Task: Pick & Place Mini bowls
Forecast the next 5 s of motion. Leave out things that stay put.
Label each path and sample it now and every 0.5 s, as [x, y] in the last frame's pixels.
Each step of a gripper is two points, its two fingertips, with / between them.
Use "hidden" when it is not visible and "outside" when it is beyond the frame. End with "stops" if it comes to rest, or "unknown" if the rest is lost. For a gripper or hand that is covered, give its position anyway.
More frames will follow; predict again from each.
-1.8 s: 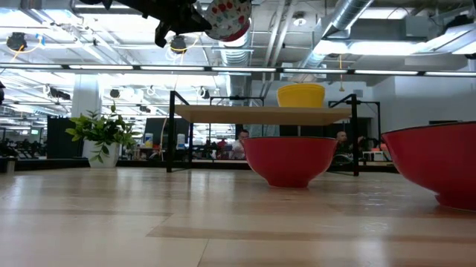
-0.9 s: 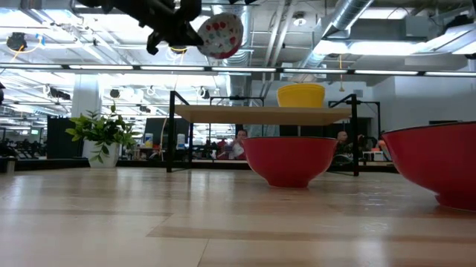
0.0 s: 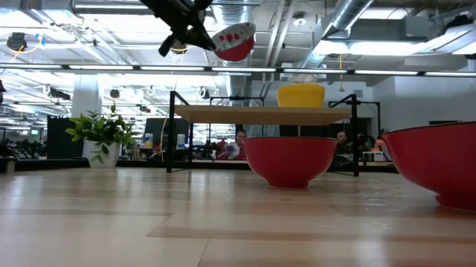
red bowl with patterned interior: [234, 42] [233, 65] [230, 77] [235, 73] [231, 87] [229, 96] stops
robot's left gripper: [214, 50]/[214, 49] [213, 66]/[213, 66] [210, 75]/[210, 75] [216, 72]/[216, 72] [209, 85]/[210, 84] [208, 95]/[208, 95] [207, 96]/[208, 96] [208, 95]/[208, 95] [204, 100]/[206, 99] [206, 96]/[208, 96] [204, 97]/[212, 94]

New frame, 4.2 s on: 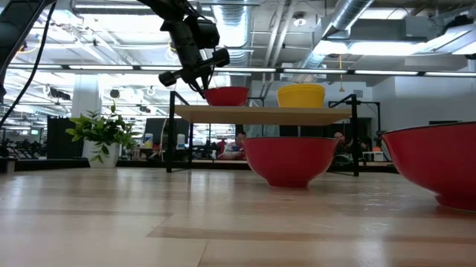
robot's left gripper: [205, 99]/[207, 98] [206, 96]/[209, 95] [203, 94]/[212, 90] [201, 51]/[210, 45] [208, 20]/[217, 11] [231, 41]/[240, 27] [229, 72]/[237, 57] [240, 85]/[249, 68] [253, 55]/[260, 37] [251, 55]/[261, 40] [243, 117]/[257, 107]
robot's right gripper: outside outside outside outside outside outside/[397, 1] outside/[394, 10] outside/[394, 10] outside/[394, 10] outside/[392, 13] [399, 1]/[391, 15]

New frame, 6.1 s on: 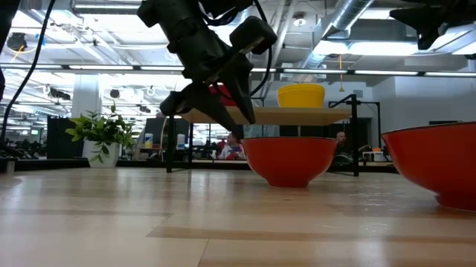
red bowl: [290, 162] [290, 162] [290, 162] [290, 162] [290, 162] [290, 162] [286, 119] [280, 66] [275, 13] [250, 14] [230, 21]
robot's left gripper: [236, 132]/[250, 122] [242, 128]/[256, 118] [242, 129]/[256, 118] [232, 143]/[247, 133] [235, 146]/[250, 136] [242, 156]/[256, 147] [249, 152]/[252, 150] [252, 136]/[253, 136] [248, 29]/[249, 28] [220, 8]/[220, 7] [206, 22]/[206, 21]

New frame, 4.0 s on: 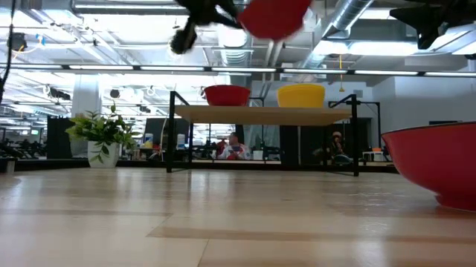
red bowl: [275, 13] [250, 14] [230, 21] [232, 53] [228, 79] [227, 82] [226, 85] [229, 88] [229, 88] [228, 90] [227, 92]
robot's left gripper: [248, 29]/[249, 28] [220, 8]/[220, 7] [206, 22]/[206, 21] [212, 52]/[212, 52] [208, 78]/[208, 78] [206, 79]/[206, 79] [205, 84]/[205, 84] [209, 87]/[209, 87] [208, 87]/[209, 87] [206, 88]/[211, 86] [205, 85]/[211, 81]

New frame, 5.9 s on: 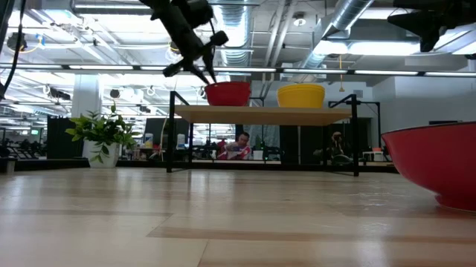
robot's left gripper: [210, 87]/[215, 84] [237, 57]/[239, 54] [258, 72]/[260, 70] [256, 77]/[256, 77] [253, 82]/[253, 81] [251, 70]/[251, 69] [247, 70]/[248, 70] [245, 78]/[245, 78] [244, 85]/[244, 85] [237, 70]/[237, 70] [211, 80]/[212, 80]

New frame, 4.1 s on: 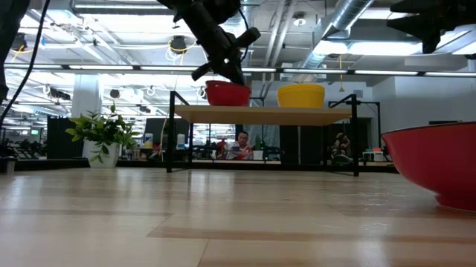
robot's left gripper: [244, 86]/[244, 86] [226, 72]/[226, 72] [210, 81]/[210, 81] [218, 66]/[218, 66] [243, 29]/[243, 29] [225, 31]/[225, 30] [193, 54]/[193, 53] [144, 46]/[144, 45] [137, 53]/[137, 52] [135, 51]/[135, 50] [134, 50]/[134, 49]
robot's right gripper: [391, 12]/[387, 24] [391, 12]/[387, 24] [391, 12]/[387, 24] [391, 12]/[387, 24] [391, 10]/[387, 23] outside/[390, 15] outside outside outside outside outside

